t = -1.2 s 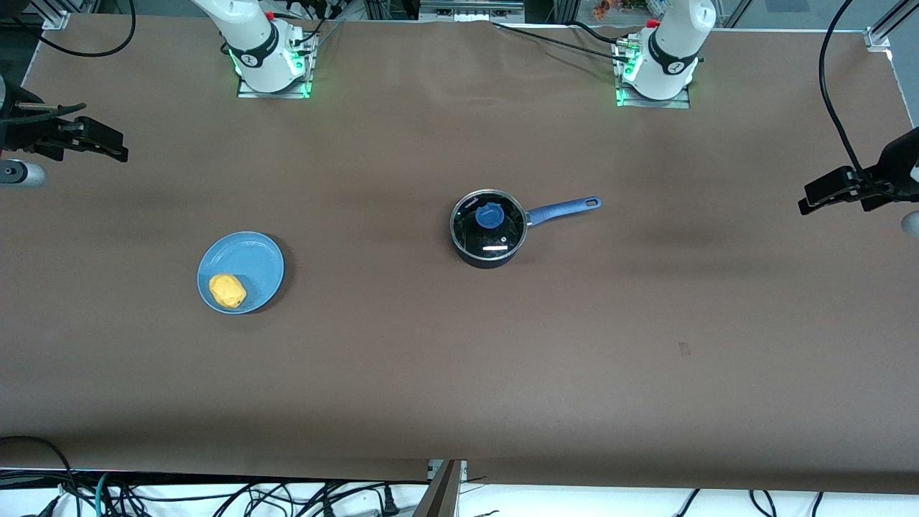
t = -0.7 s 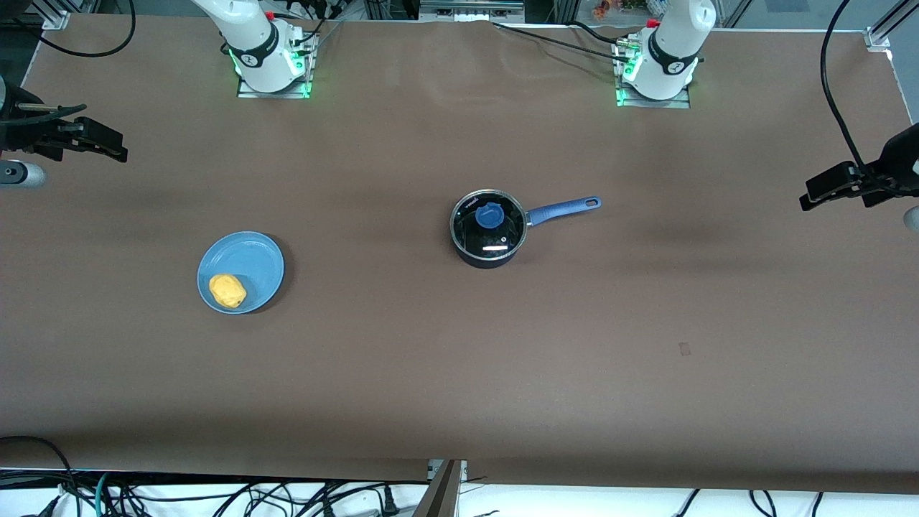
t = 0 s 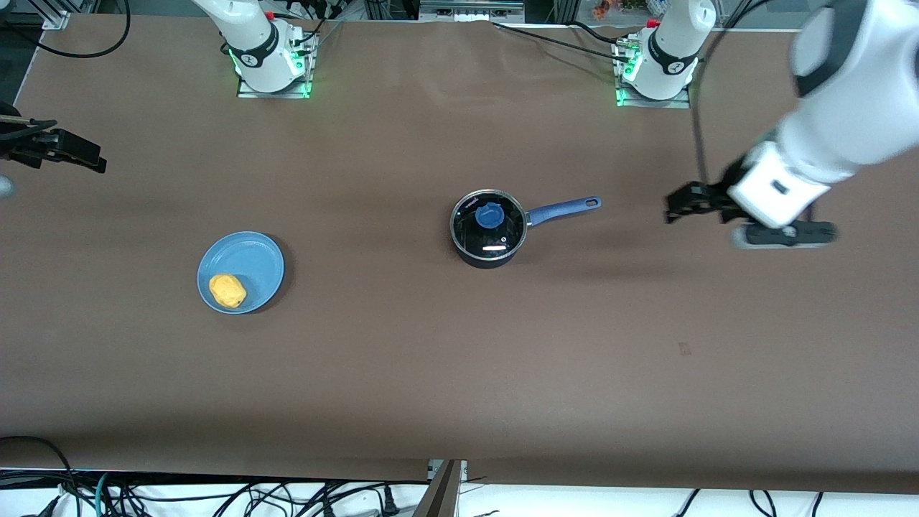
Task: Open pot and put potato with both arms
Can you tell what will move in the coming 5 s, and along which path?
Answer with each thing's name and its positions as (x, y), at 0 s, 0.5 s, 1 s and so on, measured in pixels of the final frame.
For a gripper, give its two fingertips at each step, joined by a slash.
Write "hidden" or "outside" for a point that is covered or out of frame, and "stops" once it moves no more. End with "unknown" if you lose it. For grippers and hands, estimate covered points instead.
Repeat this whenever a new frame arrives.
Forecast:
glass lid with blue knob: (488, 224) (488, 224) (488, 224) (488, 224) (488, 224) (488, 224) (492, 223) (516, 224) (621, 227) (756, 236) (772, 261)
robot's left gripper: (667, 218)/(717, 217) (519, 228)/(564, 227) (487, 231)/(530, 229) (478, 226)/(518, 224) (472, 221)/(512, 220) (470, 218)/(508, 218) (474, 219)/(502, 219) (490, 219)/(519, 218) (607, 218)/(641, 219) (771, 225)/(805, 233) (791, 265)/(820, 272)
robot's right gripper: (43, 163)/(102, 167) (44, 175)/(103, 179) (47, 179)/(106, 183) (47, 179)/(106, 183) (47, 179)/(106, 183) (47, 179)/(106, 183) (45, 179)/(104, 183) (43, 181)/(102, 185) (52, 192)/(110, 195) (142, 259)/(191, 255) (200, 293)/(240, 283)

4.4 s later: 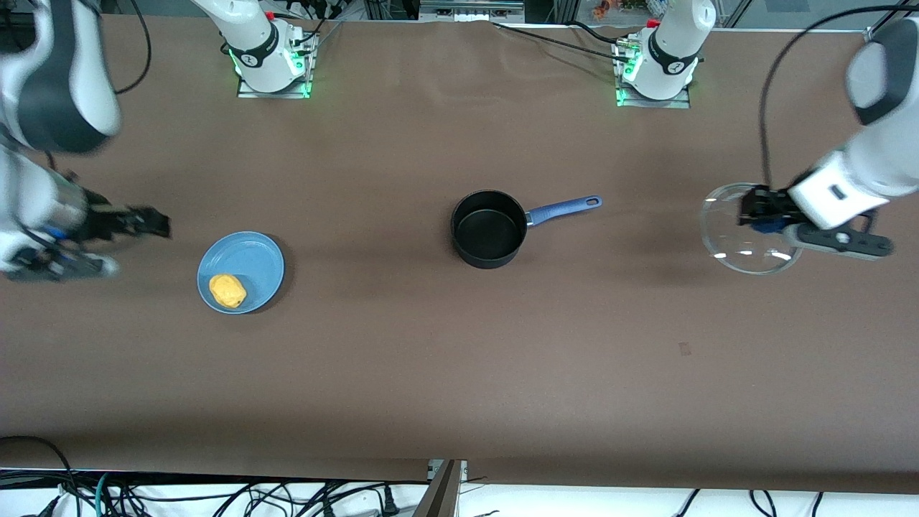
glass lid with blue knob: (751, 228) (767, 254) (780, 275) (770, 271) stops
yellow potato: (227, 290) (227, 290) (227, 291) (231, 291) (267, 275) (357, 252) (447, 230) (483, 237) (475, 239) (475, 242) (485, 242)
robot's left gripper: (739, 221)/(774, 227) (795, 258)/(826, 266) (774, 271)/(801, 278) (765, 267)/(791, 272) (793, 271)/(835, 278) (813, 229)/(869, 238) (767, 214)/(826, 220) stops
robot's right gripper: (111, 234)/(164, 231) (187, 294)/(229, 285) (206, 291)/(245, 281) (212, 292)/(237, 286) (258, 266)/(284, 266) (389, 218)/(413, 227) (475, 203)/(495, 215) (472, 212)/(500, 231) (395, 228)/(427, 256) (262, 209)/(306, 232) (89, 148)/(146, 156)

